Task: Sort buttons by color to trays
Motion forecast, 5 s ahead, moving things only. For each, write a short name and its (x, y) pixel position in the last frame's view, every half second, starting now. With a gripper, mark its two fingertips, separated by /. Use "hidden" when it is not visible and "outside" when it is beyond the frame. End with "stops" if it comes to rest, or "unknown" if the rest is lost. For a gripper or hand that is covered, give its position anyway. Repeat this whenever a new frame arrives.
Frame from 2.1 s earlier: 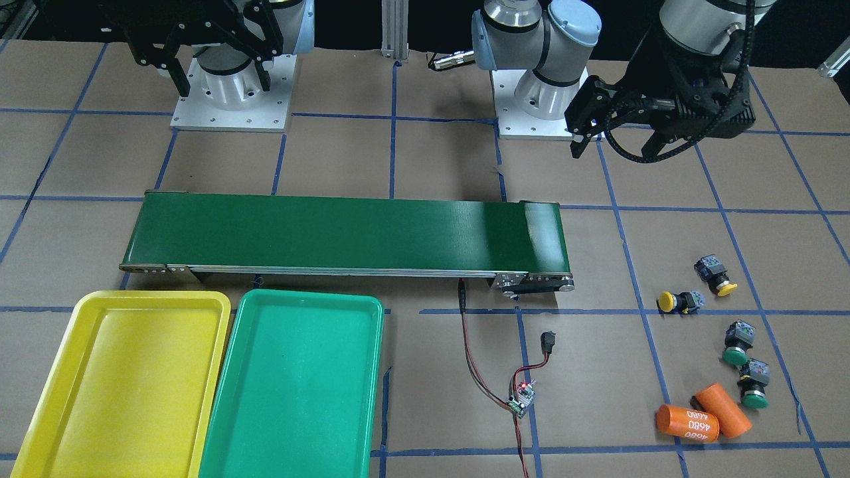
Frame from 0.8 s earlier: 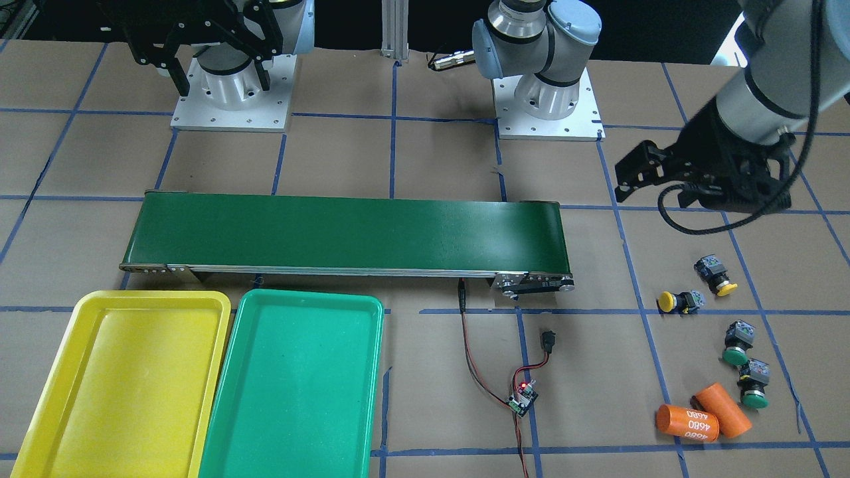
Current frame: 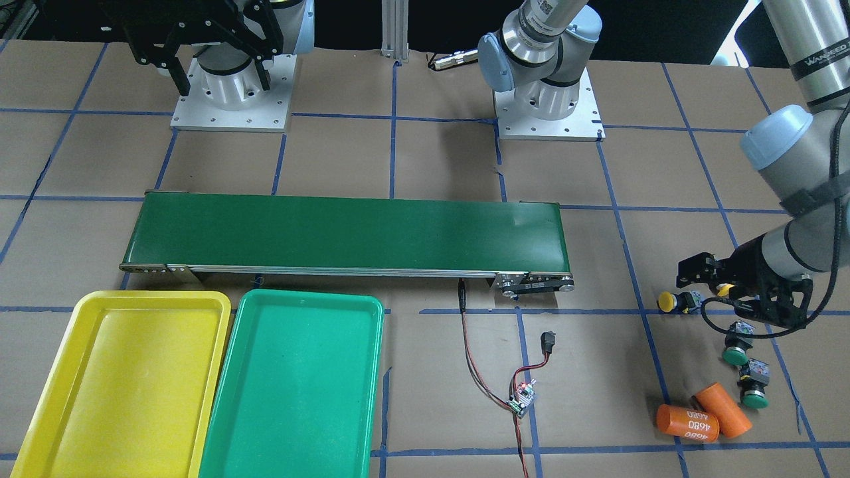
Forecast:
robot's left gripper: (725, 294)/(677, 283) (714, 304)/(667, 296) (699, 300)/(656, 296) (701, 300)/(658, 297) (699, 300)/(657, 297) (707, 303)/(664, 301) (704, 303)/(661, 299) (712, 306)/(668, 297) (711, 304)/(669, 288) (702, 302)/(662, 281) (699, 302)/(662, 279)

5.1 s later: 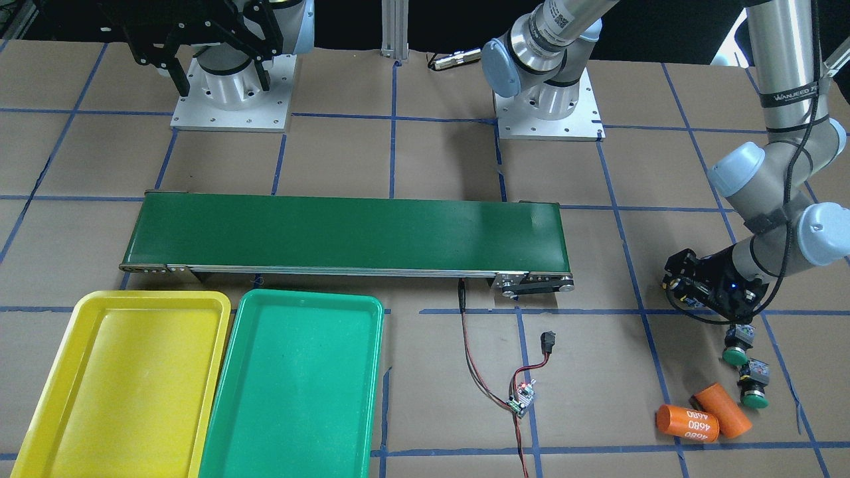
yellow push button: (687, 289) (637, 272) (587, 255) (537, 238) (528, 242) (520, 246) (512, 245) (503, 245) (495, 244) (486, 244) (478, 244)
yellow push button: hidden hidden hidden (716, 275) (716, 275) (716, 275) (716, 275) (716, 275) (715, 274) (714, 273) (671, 266)
robot's left gripper: (700, 302)/(663, 279) (700, 288)/(666, 274) (628, 247)/(591, 241) (552, 234)/(515, 231) (542, 239)/(505, 239) (562, 244)/(516, 245) (646, 261)/(600, 258) (728, 265)/(686, 265) (741, 277)/(701, 276) (731, 276)/(697, 272) (699, 264)/(681, 263)

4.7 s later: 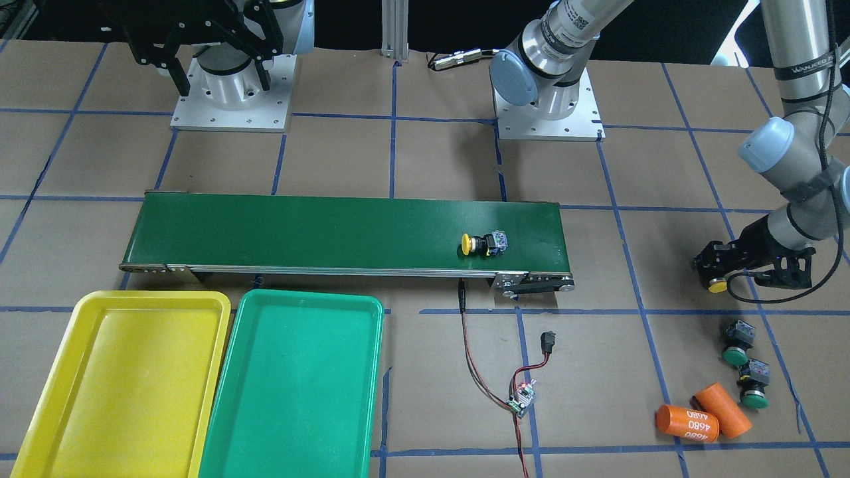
yellow push button: (483, 244) (475, 244) (467, 244) (459, 244) (450, 243) (441, 243) (431, 243) (421, 243) (412, 242) (402, 242) (393, 242)
yellow push button: (713, 272) (646, 263) (578, 253) (539, 247) (526, 245) (514, 243) (505, 242) (496, 242) (486, 242) (476, 242) (467, 242)
orange cylinder with white print: (688, 424) (688, 424) (688, 424) (688, 424) (688, 424) (688, 424) (688, 424) (687, 418) (685, 411) (683, 403) (626, 321)
robot's left gripper: (715, 272)/(696, 270) (679, 261)/(660, 261) (580, 250)/(559, 249) (542, 239)/(521, 238) (560, 249)/(515, 248) (638, 329)/(585, 323) (723, 420)/(668, 406) (724, 442)/(671, 423) (711, 443)/(661, 424) (698, 423)/(653, 409) (648, 339)/(602, 331)

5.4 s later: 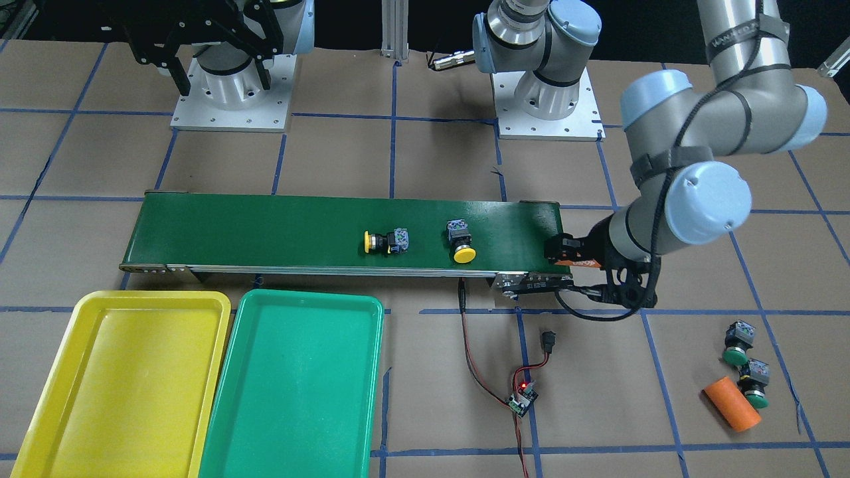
yellow push button: (386, 242) (377, 242) (367, 242) (358, 241) (348, 240) (338, 240) (328, 240) (318, 240) (307, 240) (297, 239) (286, 239)
yellow push button: (461, 242) (451, 241) (442, 241) (432, 240) (424, 240) (414, 240) (404, 240) (393, 239) (383, 239) (373, 239) (363, 239)
orange cylinder with white print: (579, 254) (559, 254) (538, 254) (509, 244) (472, 226) (466, 227) (463, 232) (461, 237) (446, 232) (427, 226) (410, 221)
robot's left gripper: (595, 265)/(550, 259) (546, 247)/(503, 244) (560, 251)/(513, 247) (638, 289)/(586, 281) (701, 331)/(647, 315) (778, 423)/(722, 389) (792, 467)/(743, 420) (768, 452)/(726, 405) (754, 428)/(717, 385) (739, 418)/(704, 378) (746, 419)/(708, 378)
robot's right gripper: (266, 88)/(192, 93) (266, 88)/(192, 94) (265, 88)/(192, 94) (265, 89)/(192, 94) (265, 89)/(192, 94) (265, 88)/(192, 94) (266, 88)/(192, 94) (265, 88)/(191, 93) (259, 90)/(185, 95) (260, 107)/(188, 110) (273, 127)/(206, 131)

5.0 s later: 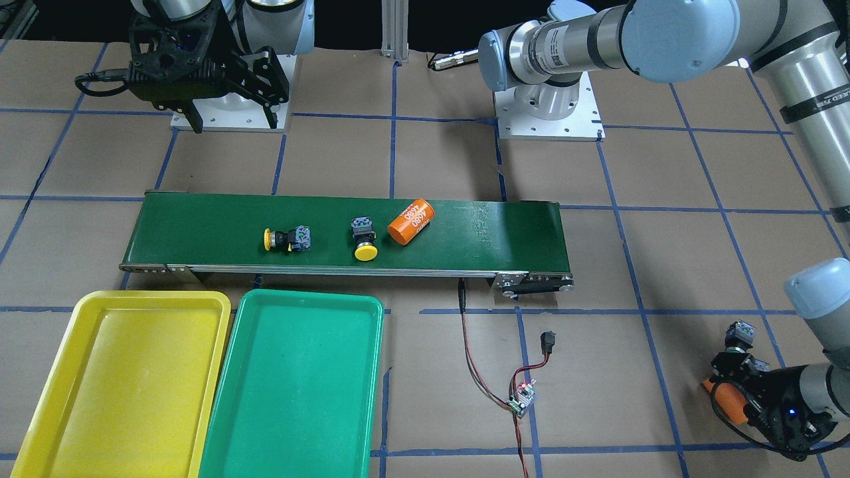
yellow push button: (287, 239) (277, 239) (268, 239) (258, 239) (249, 239) (240, 239) (230, 242) (216, 249) (176, 287) (143, 324) (143, 348)
yellow push button: (364, 239) (354, 238) (343, 238) (334, 238) (325, 238) (316, 238) (306, 237) (296, 236) (286, 236) (276, 236) (266, 236)
orange cylinder with white print: (410, 220) (408, 226) (404, 231) (393, 229) (382, 227) (371, 226) (362, 226) (352, 226) (343, 225) (333, 224) (323, 224)
plain orange cylinder: (729, 401) (724, 400) (717, 399) (703, 389) (689, 380) (671, 368) (596, 302) (527, 242) (505, 232) (484, 224) (471, 222)
robot's left gripper: (744, 418)/(707, 378) (747, 416)/(709, 376) (740, 410)/(701, 373) (738, 407)/(695, 381) (717, 394)/(688, 384) (682, 363)/(658, 356) (618, 303)/(593, 289) (544, 243)/(527, 223) (521, 242)/(502, 216) (565, 251)/(528, 218) (664, 279)/(617, 261)
robot's right gripper: (273, 126)/(205, 129) (286, 142)/(226, 147) (289, 167)/(238, 190) (273, 187)/(238, 222) (242, 201)/(223, 240) (234, 211)/(226, 249) (232, 225)/(224, 263) (226, 239)/(222, 257) (204, 255)/(199, 274) (142, 318)/(132, 340) (145, 303)/(110, 350)

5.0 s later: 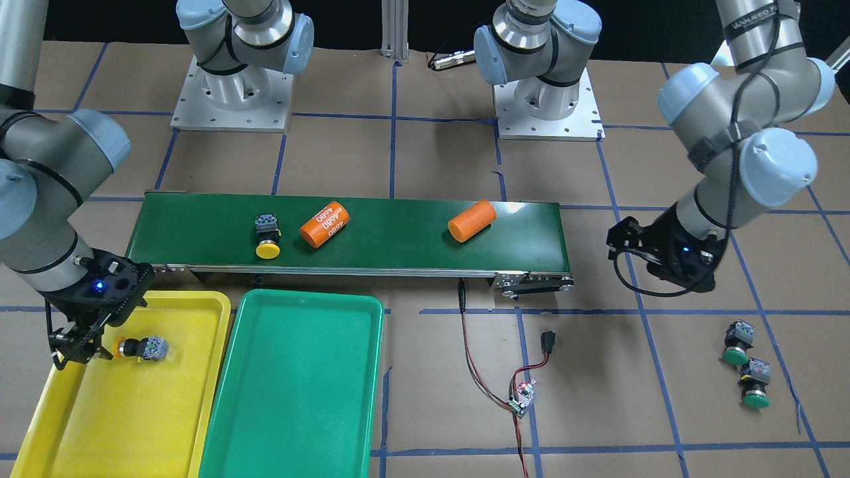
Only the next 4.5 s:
yellow push button: (267, 236) (257, 236) (246, 236) (237, 235) (227, 235) (216, 240) (204, 247) (162, 289) (119, 327) (87, 349)
orange cylinder with white print: (324, 224) (314, 224) (305, 224) (295, 223) (285, 223) (276, 223) (266, 223) (257, 225) (249, 226) (240, 226)
plain orange cylinder: (471, 222) (463, 222) (455, 222) (447, 222) (436, 222) (426, 222) (417, 222) (408, 222) (398, 222) (389, 222)
green push button: (737, 344) (737, 344) (737, 344) (737, 344) (734, 343) (697, 319) (635, 280) (557, 244) (512, 229) (499, 231)
robot's left gripper: (656, 275)/(610, 256) (731, 322)/(682, 307) (750, 335)/(704, 321) (759, 345)/(713, 332) (747, 348)/(704, 334) (725, 336)/(706, 329) (653, 292)/(635, 280) (558, 252)/(546, 236) (521, 242)/(505, 220) (598, 268)/(556, 238)
robot's right gripper: (143, 308)/(111, 354) (174, 253)/(123, 285) (211, 209)/(159, 223) (239, 207)/(190, 213) (244, 224)/(195, 229) (237, 228)/(198, 232) (225, 234)/(203, 236) (182, 275)/(157, 277) (132, 317)/(105, 321) (97, 338)/(71, 344)

